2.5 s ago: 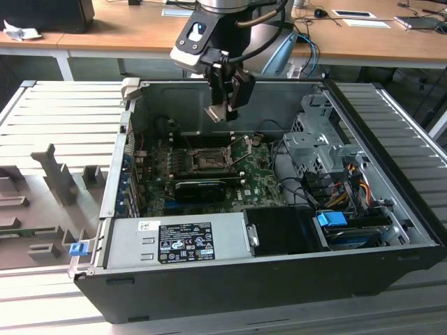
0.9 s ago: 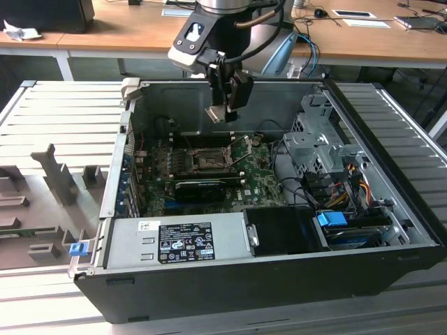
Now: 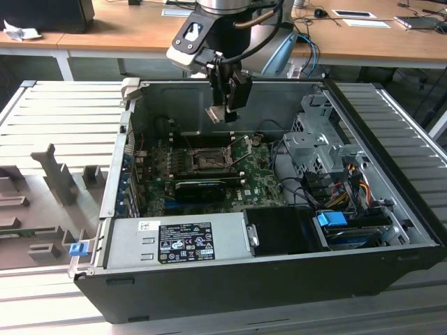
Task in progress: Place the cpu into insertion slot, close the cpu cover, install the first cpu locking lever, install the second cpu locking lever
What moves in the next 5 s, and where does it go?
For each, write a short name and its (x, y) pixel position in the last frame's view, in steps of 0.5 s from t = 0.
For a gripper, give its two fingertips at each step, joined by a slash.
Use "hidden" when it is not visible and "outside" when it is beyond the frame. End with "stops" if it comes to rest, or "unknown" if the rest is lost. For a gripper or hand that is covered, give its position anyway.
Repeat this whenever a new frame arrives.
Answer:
square CPU chip: (221, 114) (222, 115) (222, 116) (222, 117) (222, 119) (222, 121) (222, 123) (222, 124) stops
gripper: (230, 127)/(220, 113) (229, 128)/(220, 114) (229, 130)/(221, 115) (228, 132)/(222, 117) (228, 133)/(222, 118) (228, 136)/(221, 121) (228, 137)/(221, 122) (228, 138)/(221, 123) stops

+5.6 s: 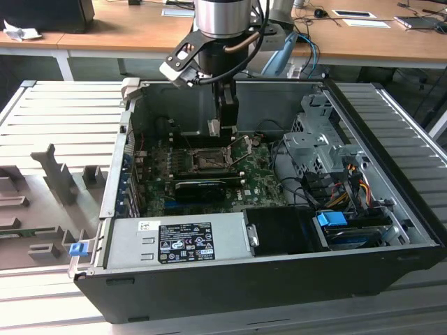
square CPU chip: (222, 128) (222, 129) (222, 131) (222, 132) (222, 133) (222, 135) (221, 136) (220, 137) (218, 140) (216, 142) (213, 145)
gripper: (226, 143)/(223, 127) (226, 144)/(223, 129) (226, 145)/(222, 130) (226, 146)/(222, 130) (226, 146)/(222, 131) (226, 149)/(222, 133) (226, 150)/(222, 134) (224, 151)/(221, 136) (224, 156)/(221, 140) (220, 158)/(217, 142) (216, 159)/(213, 144)

